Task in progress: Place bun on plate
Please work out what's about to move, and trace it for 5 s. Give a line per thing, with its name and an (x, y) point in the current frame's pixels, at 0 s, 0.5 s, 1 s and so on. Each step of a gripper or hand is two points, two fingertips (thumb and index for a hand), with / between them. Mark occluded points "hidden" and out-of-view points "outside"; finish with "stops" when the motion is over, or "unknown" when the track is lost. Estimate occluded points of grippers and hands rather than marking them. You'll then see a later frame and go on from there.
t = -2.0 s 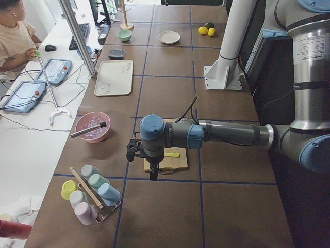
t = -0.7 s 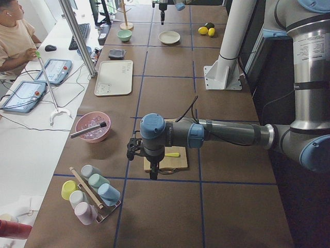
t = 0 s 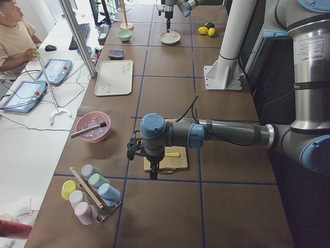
cream round plate: (169, 37) (170, 37) (165, 39) (158, 41) (156, 49) (159, 61) (161, 72) stops
left gripper: (153, 179)/(154, 176) (154, 179)/(154, 176) (154, 179)/(154, 176) (154, 179)/(154, 176) (154, 179)/(154, 176) (154, 179)/(154, 176) (153, 179)/(154, 176) (153, 179)/(153, 175) (154, 179)/(154, 175) (153, 177)/(153, 173) (147, 168)/(148, 164)
right gripper: (168, 33)/(168, 31) (169, 33)/(169, 31) (165, 35)/(165, 33) (157, 37)/(157, 36) (156, 45)/(156, 43) (159, 55)/(159, 53) (162, 65)/(162, 63) (156, 59)/(157, 57) (150, 44)/(150, 42) (147, 27)/(147, 25) outside

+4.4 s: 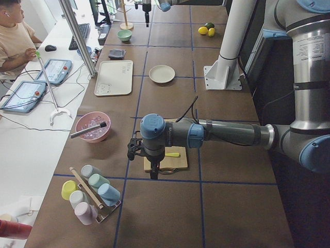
small white bun: hidden hidden hidden (161, 126) (161, 126) (161, 126) (161, 126) (161, 126) (160, 126) (159, 112) (159, 95)
left gripper: (154, 179)/(154, 176) (149, 170)/(149, 167) (143, 161)/(144, 158) (138, 152)/(139, 149) (147, 140)/(148, 137) (155, 131)/(156, 127) (156, 131)/(157, 127) (157, 131)/(157, 126) (156, 129)/(157, 126) (156, 115)/(157, 112) (156, 98)/(156, 95)
hand on the right: outside outside outside (35, 16)/(38, 16) (41, 22)/(44, 20) (47, 27)/(49, 24) outside outside outside outside outside

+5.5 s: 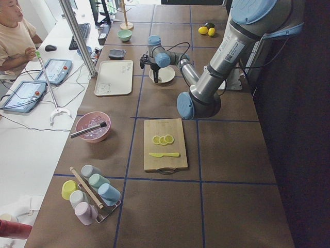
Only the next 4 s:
small white bun: (158, 80) (160, 77) (162, 74) stops
left gripper: (156, 83)/(156, 80) (159, 80)/(159, 77) (161, 78)/(162, 75) (156, 83)/(156, 80) (149, 91)/(150, 88) (141, 127)/(142, 124) (147, 149)/(147, 145) (152, 171)/(153, 167) (156, 183)/(156, 180)
hand on the left: (35, 49)/(37, 51) (35, 49)/(37, 51) (35, 49)/(37, 51) (35, 49)/(37, 51) (35, 48)/(37, 51) (31, 45)/(33, 46) (25, 39)/(27, 38) (19, 33)/(21, 29) (15, 29)/(18, 24)

